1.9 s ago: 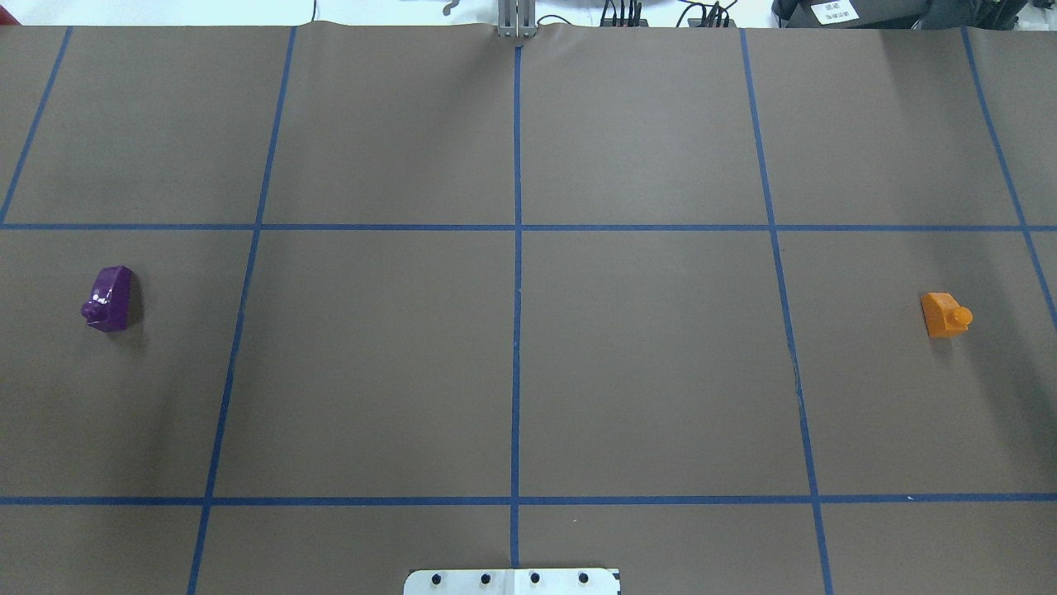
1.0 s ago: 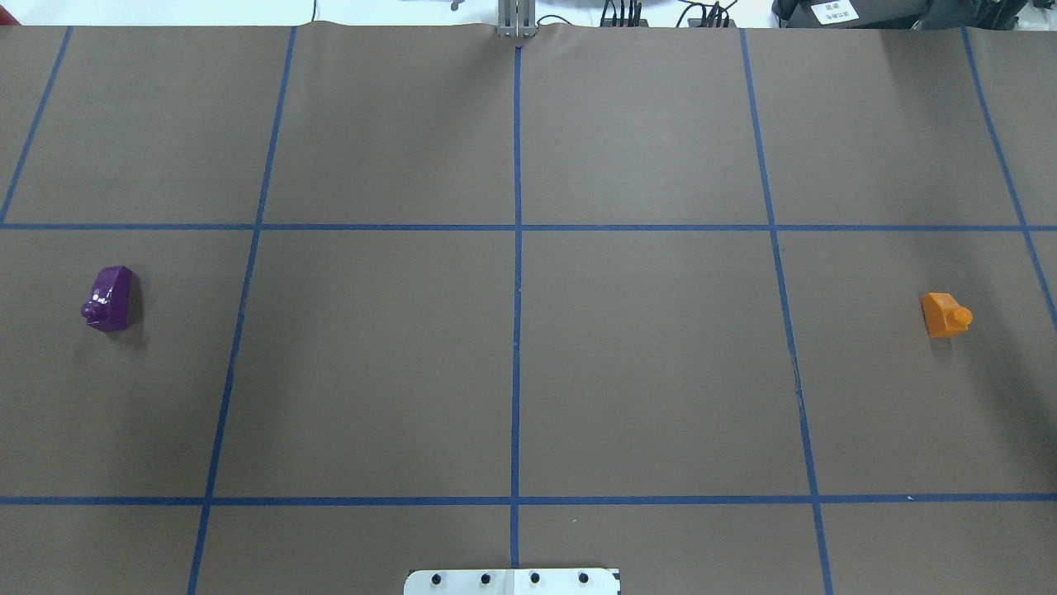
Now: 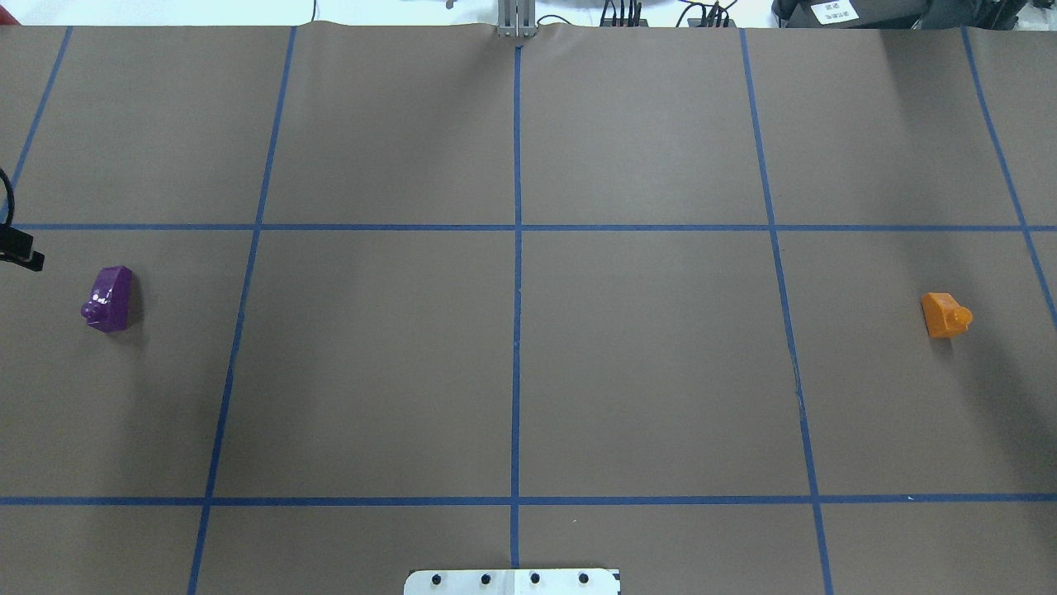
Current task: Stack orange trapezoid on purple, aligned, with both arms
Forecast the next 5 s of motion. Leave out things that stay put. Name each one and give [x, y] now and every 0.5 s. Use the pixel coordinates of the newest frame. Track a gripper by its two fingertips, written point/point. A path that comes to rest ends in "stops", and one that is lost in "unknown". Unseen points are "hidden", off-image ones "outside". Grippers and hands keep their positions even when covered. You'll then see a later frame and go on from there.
purple trapezoid block: [109, 299] [109, 299] [109, 299] [111, 299] [136, 287] [222, 264] [388, 257] [494, 250] [522, 255] [519, 266] [519, 266]
robot's left gripper: outside/[36, 264] [42, 295]/[110, 292] [70, 297]/[133, 295] [97, 309]/[138, 309] [121, 300]/[145, 300] [199, 274]/[220, 281] [363, 263]/[379, 276] [497, 251]/[514, 265] [505, 254]/[522, 268] [504, 265]/[520, 280] [493, 251]/[530, 283]

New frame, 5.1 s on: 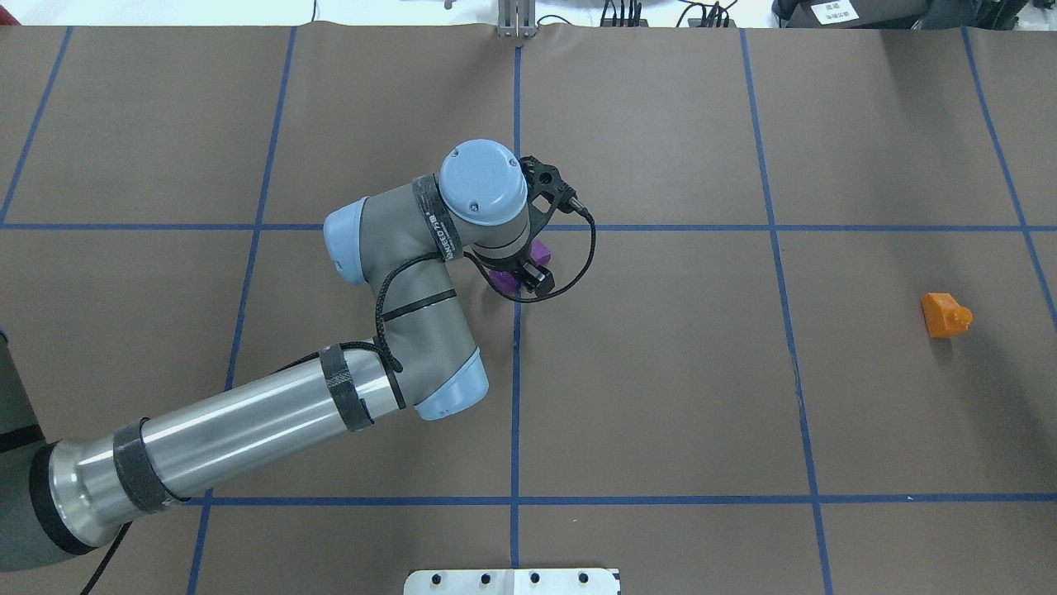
orange trapezoid block: [946, 314] [946, 314] [946, 314] [946, 314] [946, 314] [946, 314] [944, 314] [867, 270] [758, 206] [653, 168] [562, 214]
robot's left gripper: [492, 247]/[532, 282] [474, 199]/[523, 233] [441, 174]/[497, 207] [432, 175]/[489, 208] [427, 177]/[484, 210] [426, 178]/[482, 211] [426, 178]/[482, 211] [392, 173]/[450, 206] [281, 162]/[342, 192] [93, 179]/[161, 206] outside/[17, 207]
robot's right gripper: outside [1044, 203]/outside [980, 271]/[1043, 274] [946, 305]/[1008, 305] [924, 307]/[985, 306] [921, 313]/[976, 313] [932, 320]/[962, 320] [929, 297]/[951, 297] [811, 200]/[835, 206] [618, 160]/[640, 172] [526, 211]/[542, 227]

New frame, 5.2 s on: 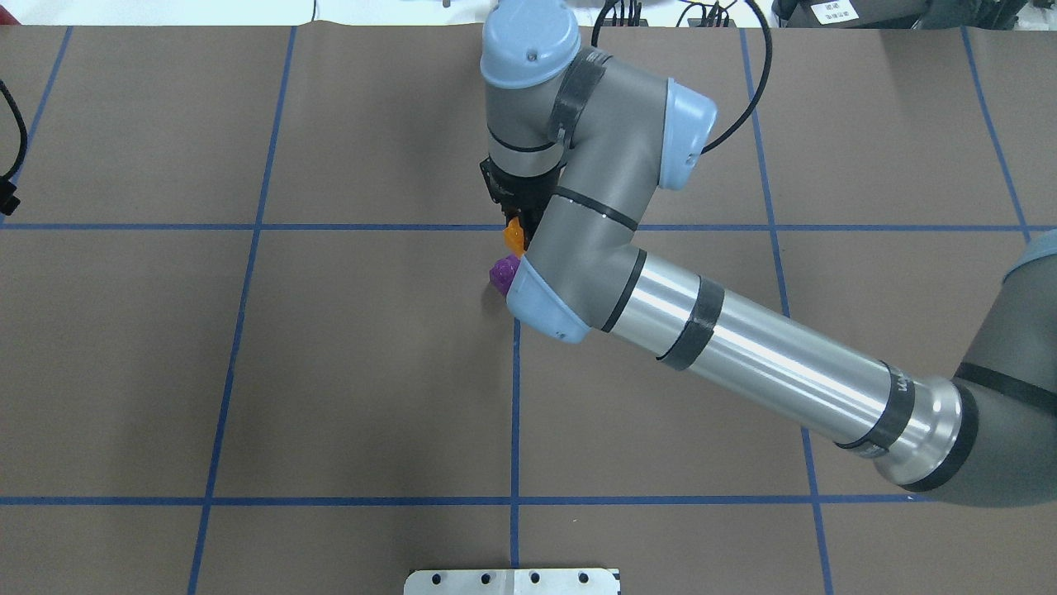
orange trapezoid block: [525, 233] [511, 249] [506, 259] stops
robot's right gripper: [511, 238]/[526, 255] [493, 254]/[506, 272] [496, 254]/[509, 271] [501, 258]/[514, 275] [501, 260]/[513, 277] [499, 260]/[512, 277] [495, 257]/[508, 274] [497, 255]/[510, 272] [501, 257]/[514, 274] [498, 261]/[511, 278] [492, 259]/[506, 276]

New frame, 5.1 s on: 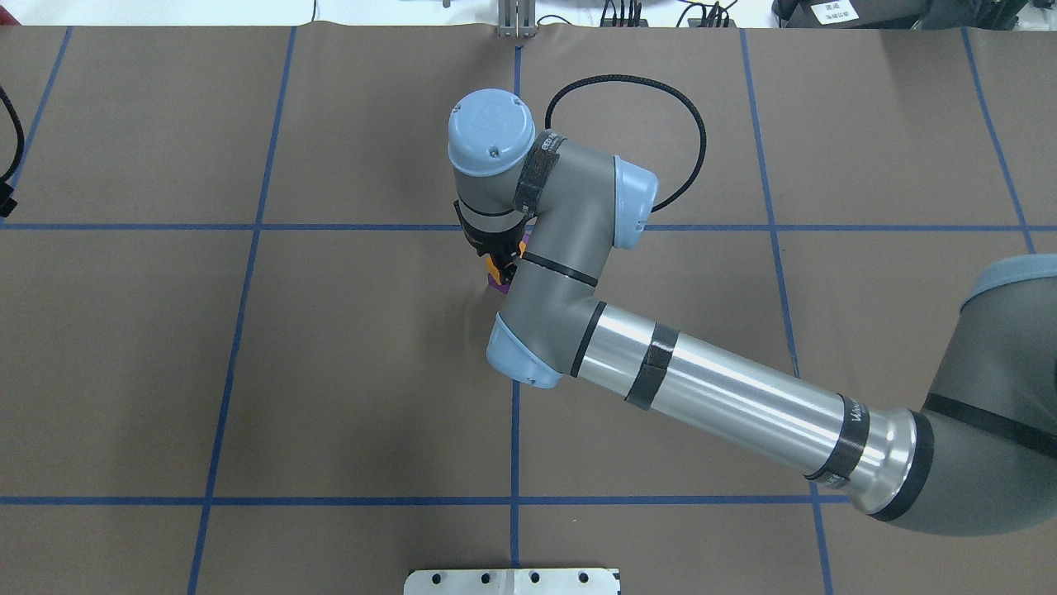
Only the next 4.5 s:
robot's left gripper: outside/[6, 210] outside/[5, 211] outside outside outside outside stops
robot's right gripper: [489, 255]/[506, 276] [471, 211]/[512, 258] [535, 162]/[601, 202] [797, 143]/[880, 153] [1018, 146]/outside outside outside outside stops

